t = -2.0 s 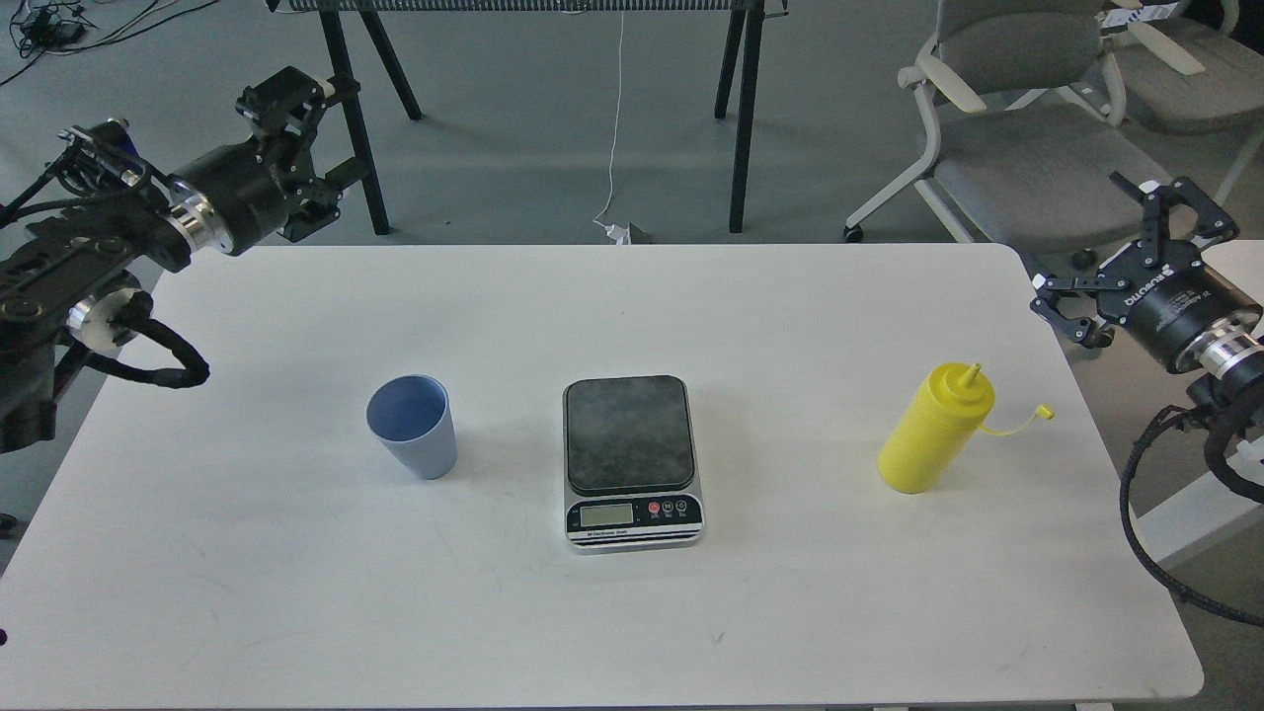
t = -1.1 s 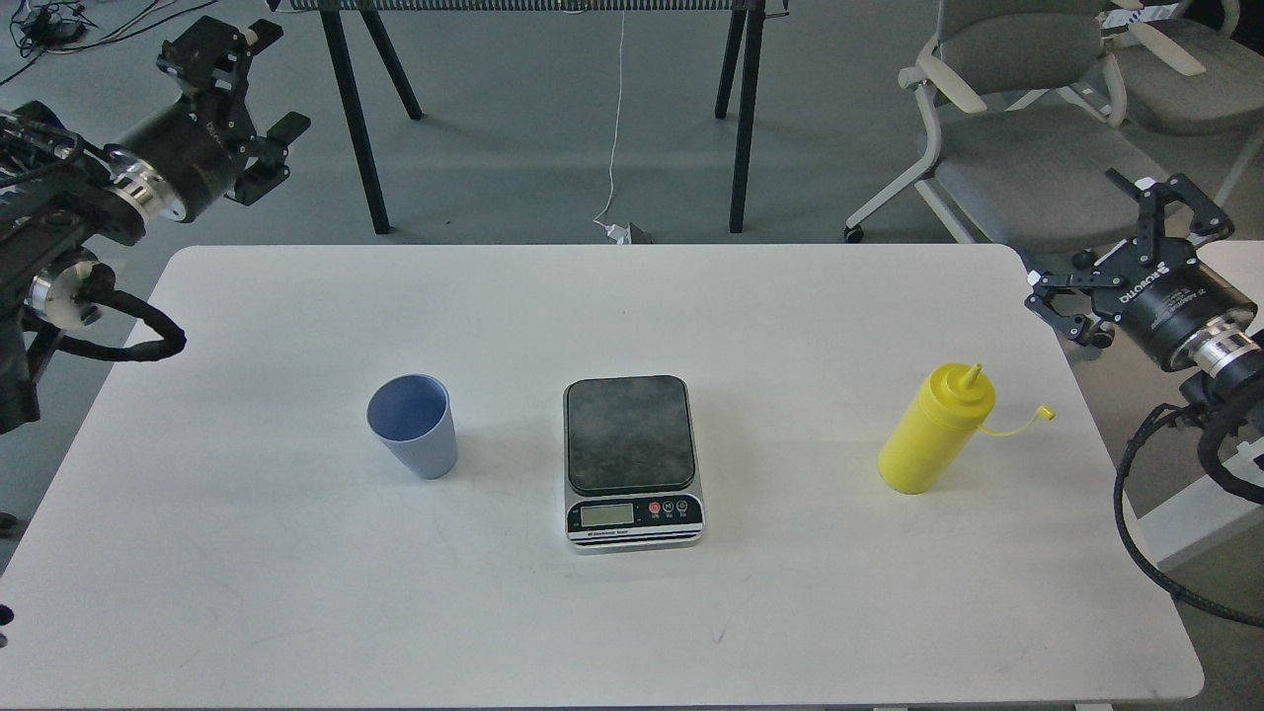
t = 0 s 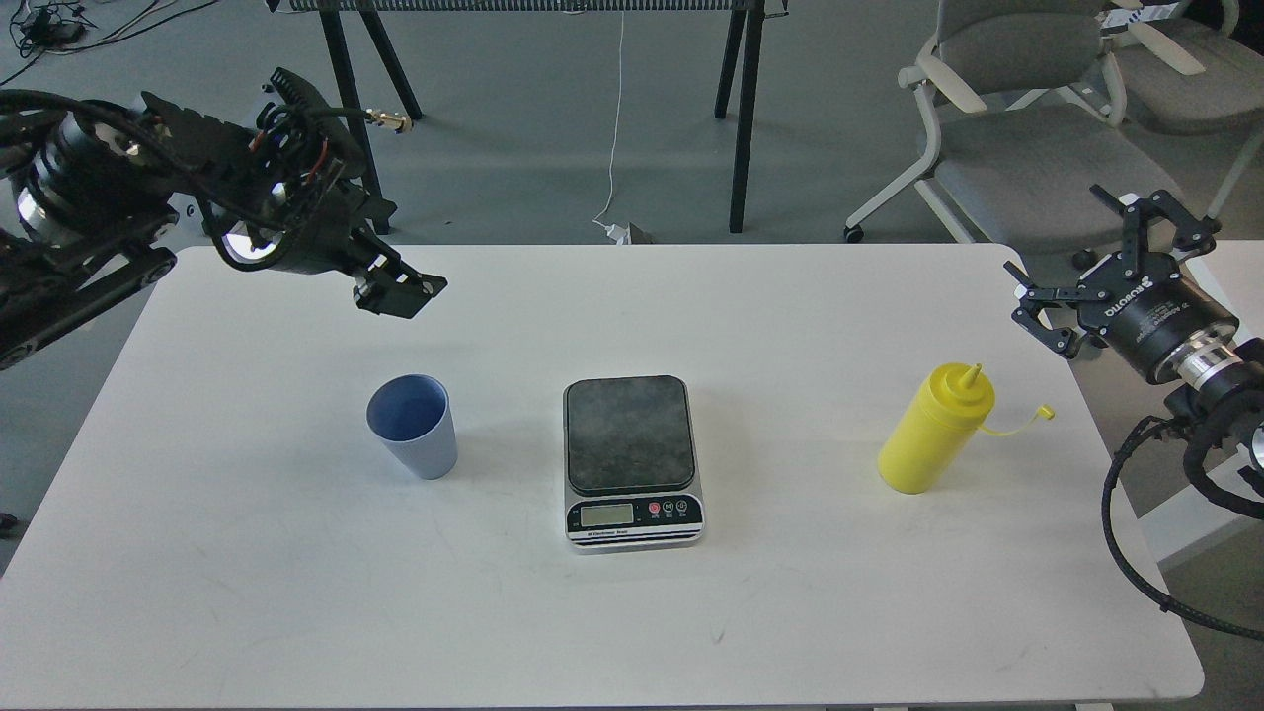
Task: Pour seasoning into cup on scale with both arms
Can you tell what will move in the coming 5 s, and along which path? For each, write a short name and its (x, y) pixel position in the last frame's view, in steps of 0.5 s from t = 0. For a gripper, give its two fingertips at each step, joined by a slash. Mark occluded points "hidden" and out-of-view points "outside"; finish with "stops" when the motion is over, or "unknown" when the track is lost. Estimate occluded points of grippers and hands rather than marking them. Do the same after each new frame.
blue plastic cup: (413, 427) (413, 427) (413, 427) (413, 427) (413, 427) (415, 427) (419, 409) (493, 340) (627, 374) (617, 398) (619, 408)
robot's left gripper: (440, 297)/(397, 226) (428, 342)/(390, 273) (428, 369)/(395, 306) (411, 409)/(379, 350) (416, 421)/(388, 370) (420, 412)/(410, 394) (412, 390)/(411, 388) (517, 297)/(516, 294) (628, 351)/(627, 346) (614, 377)/(611, 370) (616, 400)/(607, 377)
robot's right gripper: (1098, 190)/(1017, 258) (1092, 193)/(1012, 261) (1100, 196)/(1019, 264) (1098, 201)/(1018, 268) (1099, 205)/(1019, 272) (1102, 209)/(1022, 276) (1103, 218)/(1024, 284) (1102, 218)/(1023, 284) (1110, 216)/(1030, 283) stops

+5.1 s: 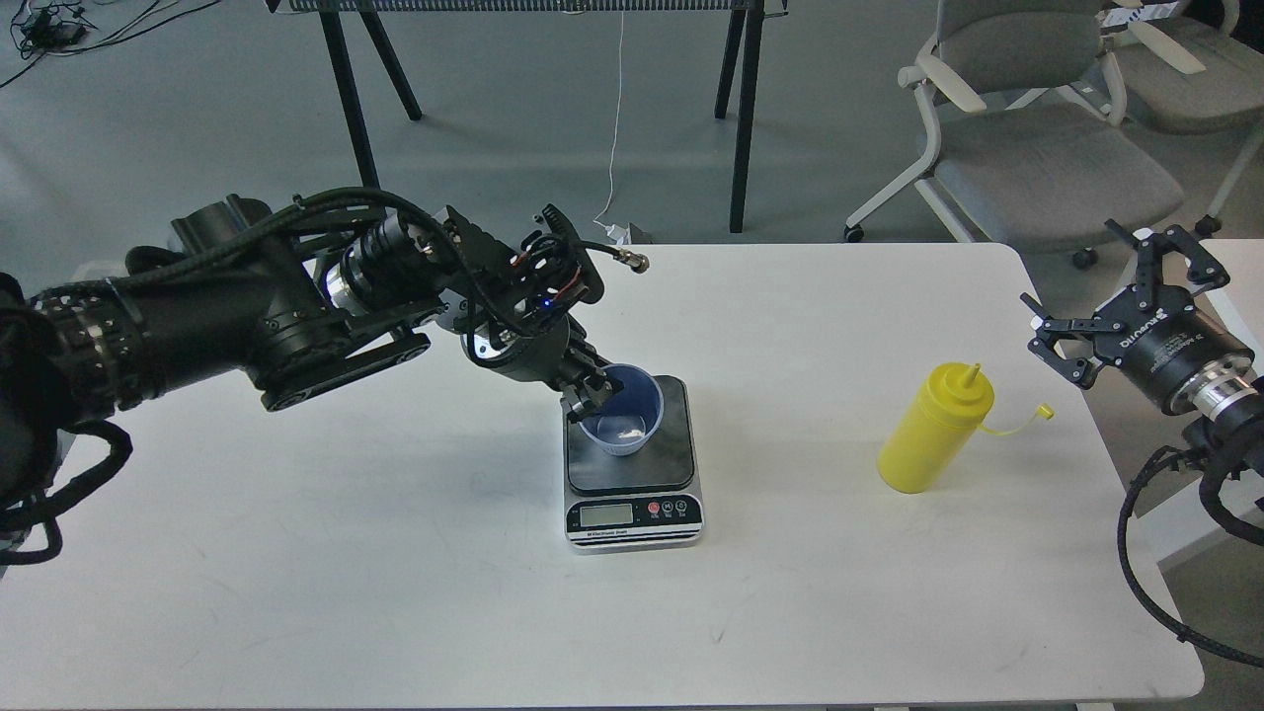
robot's left gripper: (619, 405)/(606, 371) (641, 370)/(603, 306) (669, 141)/(605, 128) outside/(385, 63) (363, 41)/(347, 108) (374, 70)/(358, 134) (374, 93)/(357, 155) (392, 108)/(374, 169) (384, 121)/(366, 181) (386, 130)/(368, 190) (389, 141)/(370, 200)
robot's right gripper: (1113, 224)/(1033, 290) (1110, 224)/(1031, 290) (1160, 109)/(1065, 192) outside (1232, 461)/(1140, 506) (1100, 491)/(1024, 545) (1037, 464)/(965, 517) (1021, 427)/(950, 479) (980, 415)/(912, 465) (995, 399)/(925, 447) (983, 392)/(914, 437)

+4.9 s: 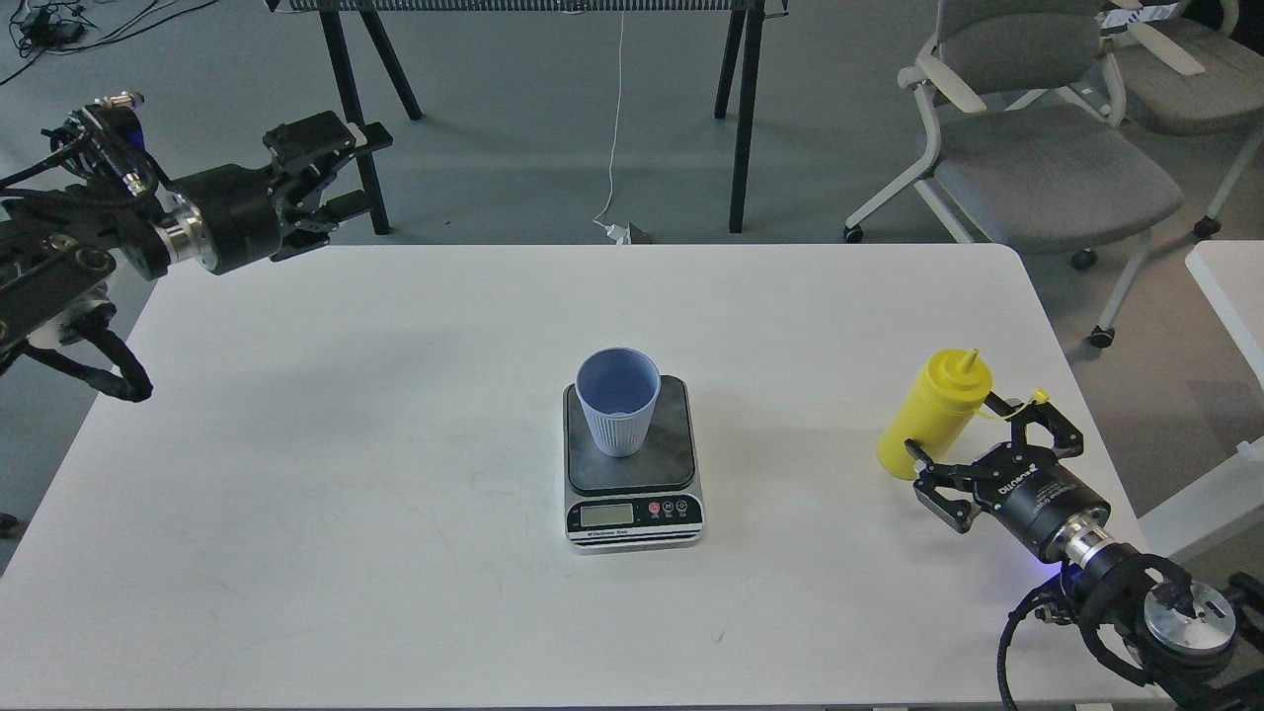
yellow squeeze bottle: (934, 415) (928, 405) (903, 320) (865, 118) (743, 145) (684, 234) (649, 264) (645, 233) (813, 49) (890, 186) (967, 323)
robot's left gripper: (388, 140)/(370, 199) (388, 156)/(370, 215) (396, 160)/(377, 218) (409, 160)/(391, 219) (409, 157)/(392, 216) (419, 154)/(402, 214) (418, 156)/(401, 215) (415, 157)/(398, 216) (419, 162)/(401, 220) (421, 178)/(403, 235) (417, 192)/(399, 249)
robot's right gripper: (985, 393)/(916, 438) (957, 393)/(902, 427) (881, 358)/(877, 361) (886, 62)/(884, 68) (719, 148)/(722, 151) (678, 223)/(682, 223) (641, 248)/(646, 249) (636, 222)/(640, 223) outside (1096, 97)/(1090, 101) (986, 326)/(980, 328)

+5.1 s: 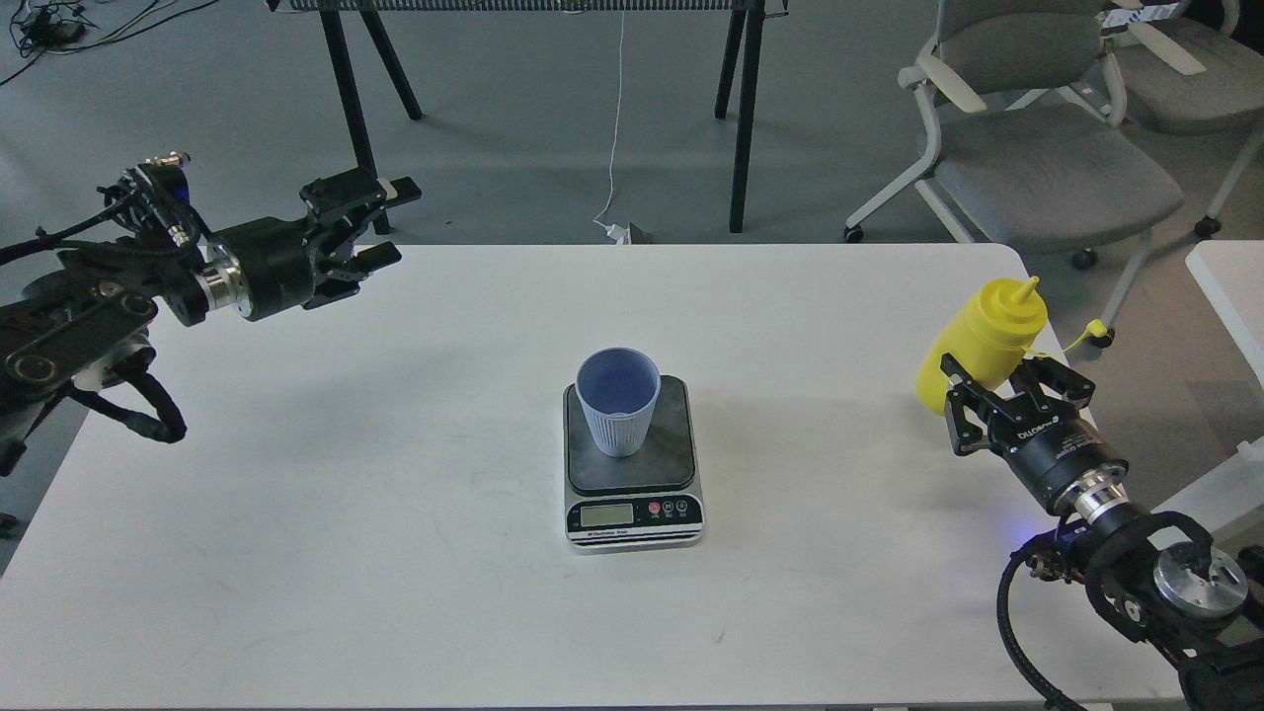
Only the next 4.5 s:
yellow squeeze bottle: (980, 346) (932, 380) (899, 392) (896, 397) stops
robot's left gripper: (418, 193)/(399, 249) (419, 196)/(400, 252) (418, 201)/(399, 257) (419, 201)/(400, 258) (416, 201)/(397, 257) (418, 199)/(400, 256) (397, 160)/(388, 223) (352, 143)/(355, 213) (329, 126)/(335, 198) (326, 107)/(336, 181)
robot's right gripper: (975, 342)/(968, 344) (931, 378)/(924, 381) (899, 385)/(874, 399) (929, 383)/(860, 419) (976, 388)/(902, 427) (1134, 384)/(1041, 428) (1189, 133)/(1087, 200) (1076, 155)/(992, 217) (1083, 155)/(998, 217) (1106, 192)/(1023, 250)

